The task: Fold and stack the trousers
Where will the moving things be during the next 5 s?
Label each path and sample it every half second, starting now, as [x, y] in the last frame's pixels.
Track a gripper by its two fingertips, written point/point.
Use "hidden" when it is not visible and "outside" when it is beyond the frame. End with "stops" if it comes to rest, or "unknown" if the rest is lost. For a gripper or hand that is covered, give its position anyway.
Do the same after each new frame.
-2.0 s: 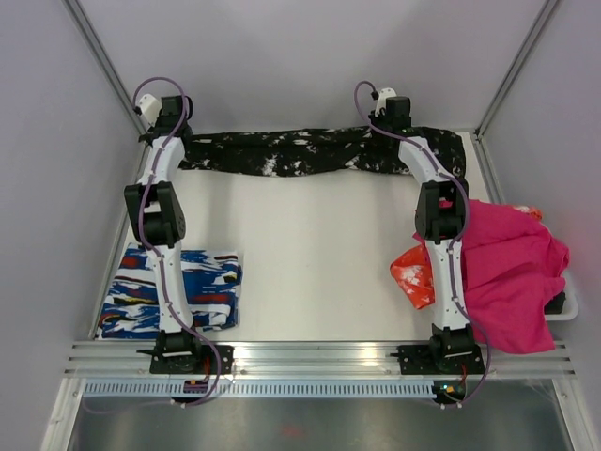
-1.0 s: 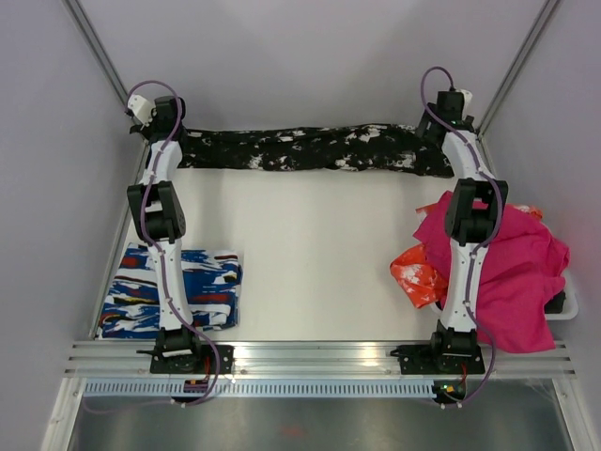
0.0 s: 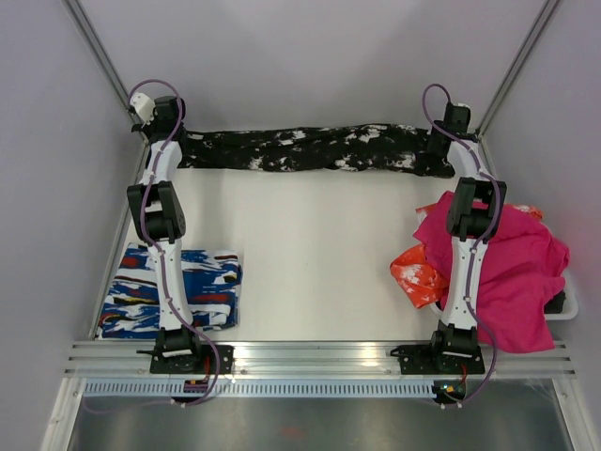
black and white patterned trousers: [317, 149] [318, 148] [318, 143] [316, 142] [319, 147] [320, 148] [320, 148] [319, 148] [329, 158] [335, 161] [335, 161]
robot's left gripper: [165, 128]/[165, 128] [167, 128]/[167, 128] [161, 110]/[161, 110] [161, 116]/[161, 116] [152, 131]/[164, 115] [140, 130]/[161, 110] [157, 161]/[179, 143] [155, 191]/[172, 172] [158, 185]/[172, 165] [166, 176]/[176, 160] [174, 182]/[181, 169]
robot's right gripper: [433, 150]/[448, 153] [442, 135]/[442, 135] [445, 120]/[445, 120] [441, 126]/[442, 126] [433, 132]/[451, 137] [433, 133]/[455, 144] [425, 157]/[443, 171] [432, 160]/[435, 163] [460, 179]/[464, 181] [470, 173]/[474, 174] [470, 174]/[473, 175]

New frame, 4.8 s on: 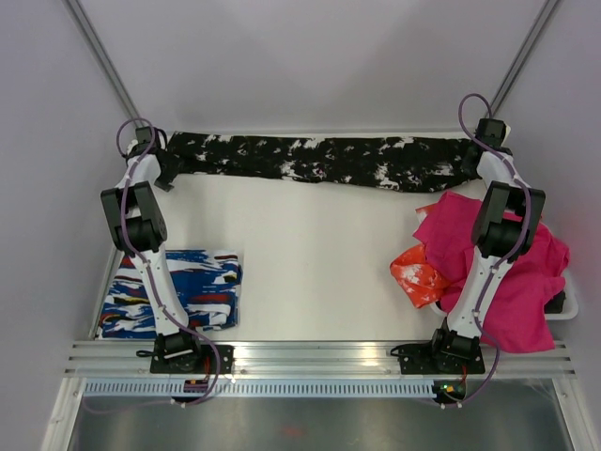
black and white patterned trousers: [335, 161] [335, 161] [335, 161] [338, 180] [341, 185] [341, 185] [341, 185] [339, 186] [335, 188] stops
robot's left gripper: [173, 186]/[182, 171] [175, 175]/[180, 166] [179, 168]/[179, 168] [168, 202]/[168, 202] [153, 205]/[168, 188] [143, 185]/[157, 169] [158, 181]/[169, 170] [166, 174]/[166, 174] [138, 159]/[138, 159] [148, 188]/[148, 188] [145, 179]/[145, 179]
robot's right gripper: [470, 173]/[474, 175] [469, 177]/[472, 178] [469, 177]/[473, 178] [473, 188]/[476, 189] [454, 165]/[473, 167] [388, 134]/[410, 131] [302, 154]/[319, 148] [291, 155]/[308, 149] [293, 158]/[312, 152] [298, 168]/[317, 161] [304, 168]/[324, 163]

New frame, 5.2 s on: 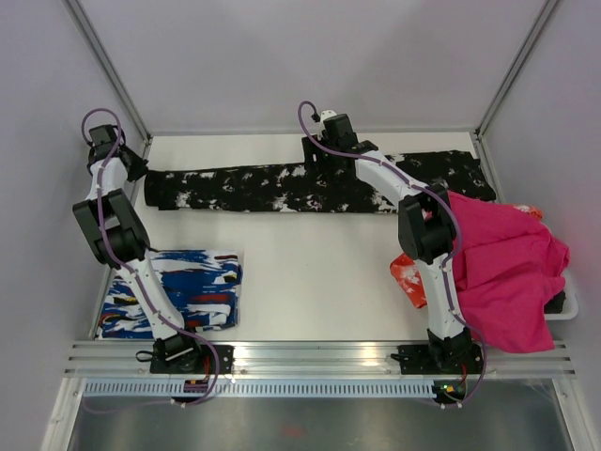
black and white patterned trousers: [332, 186] [332, 186] [332, 186] [332, 186] [332, 186] [331, 186] [332, 184] [352, 182] [369, 182] stops
robot's left gripper: [147, 171]/[147, 171] [152, 175]/[152, 175] [152, 190]/[169, 176] [161, 191]/[178, 180] [163, 191]/[181, 185] [174, 188]/[174, 188] [172, 168]/[172, 168] [259, 141]/[259, 141] [305, 159]/[305, 159] [319, 160]/[319, 160] [281, 156]/[307, 145]
robot's right gripper: [305, 167]/[325, 162] [310, 167]/[331, 162] [311, 166]/[333, 162] [315, 167]/[336, 162] [317, 168]/[339, 164] [320, 168]/[342, 164] [350, 167]/[372, 169] [385, 152]/[408, 157] [396, 157]/[418, 163] [398, 155]/[420, 161] [382, 149]/[404, 154]

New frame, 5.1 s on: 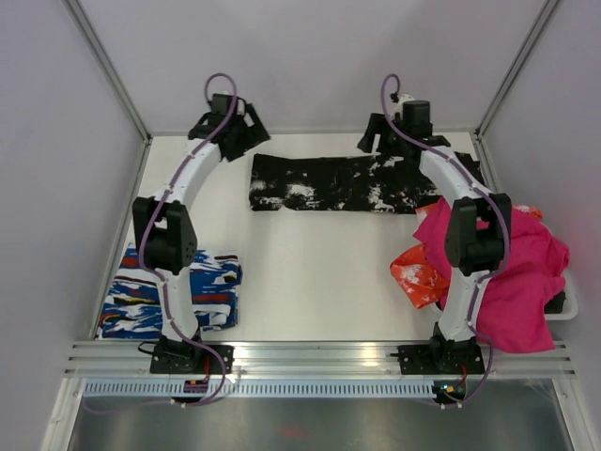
black and white patterned trousers: [371, 183] [371, 183] [341, 181] [312, 179] [285, 175] [289, 169] [314, 173] [324, 172] [337, 173] [351, 175] [333, 173]
robot's left gripper: [247, 153]/[271, 139] [251, 184]/[271, 172] [262, 182]/[264, 181] [241, 175]/[241, 175] [186, 145]/[186, 145] [214, 126]/[214, 126] [286, 125]/[286, 125] [350, 151]/[350, 151] [368, 161]/[368, 161] [375, 162]/[375, 162] [291, 131]/[291, 131]
robot's right gripper: [359, 146]/[381, 148] [324, 175]/[342, 175] [336, 192]/[339, 192] [323, 159]/[345, 157] [364, 141]/[389, 144] [342, 183]/[355, 184] [348, 182]/[356, 183] [416, 127]/[435, 134] [404, 152]/[421, 160] [410, 171]/[417, 174] [365, 191]/[366, 192]

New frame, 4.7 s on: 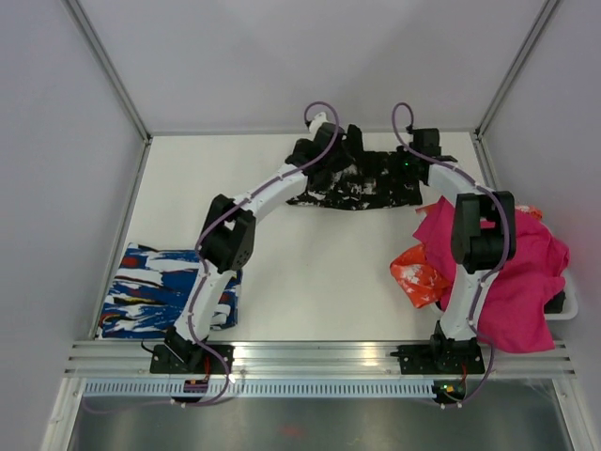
black and white patterned trousers: [352, 176] [318, 170] [253, 173] [274, 171] [296, 174] stops
robot's left gripper: [351, 158]/[351, 158] [242, 130]/[242, 130] [175, 124]/[175, 124] [225, 100]/[225, 100] [327, 155]/[327, 155] [321, 160]/[321, 160] [293, 152]/[293, 152] [326, 150]/[326, 150] [269, 144]/[294, 134] [217, 176]/[239, 164] [207, 183]/[227, 170]
robot's right gripper: [387, 179]/[391, 180] [355, 191]/[356, 192] [304, 191]/[307, 191] [340, 156]/[352, 158] [394, 181]/[408, 186] [399, 183]/[413, 188] [397, 183]/[411, 188] [398, 183]/[411, 188] [381, 168]/[400, 174] [337, 178]/[358, 184] [339, 188]/[341, 189]

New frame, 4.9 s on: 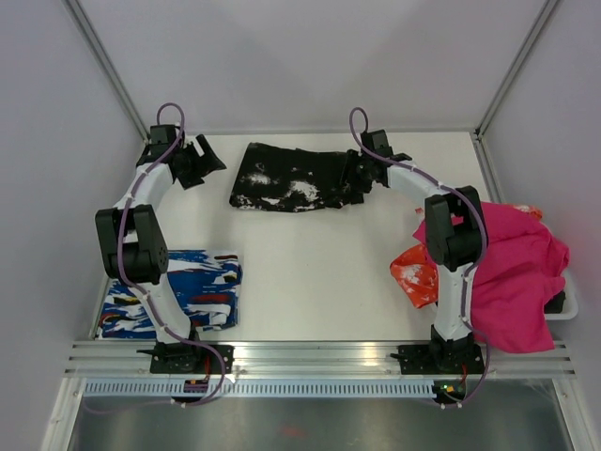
robot's left gripper: [205, 180]/[225, 167] [212, 184]/[230, 172] [214, 185]/[232, 173] [215, 186]/[233, 173] [218, 187]/[236, 175] [247, 146]/[247, 146] [268, 178]/[268, 178] [252, 185]/[270, 174] [238, 177]/[261, 168] [246, 184]/[265, 175] [262, 178]/[262, 178]
robot's right gripper: [336, 185]/[348, 189] [343, 167]/[343, 167] [342, 171]/[342, 171] [335, 153]/[335, 153] [338, 159]/[355, 157] [335, 138]/[335, 138] [345, 182]/[345, 182] [337, 146]/[356, 148] [354, 154]/[377, 155] [348, 168]/[367, 171] [355, 173]/[355, 173]

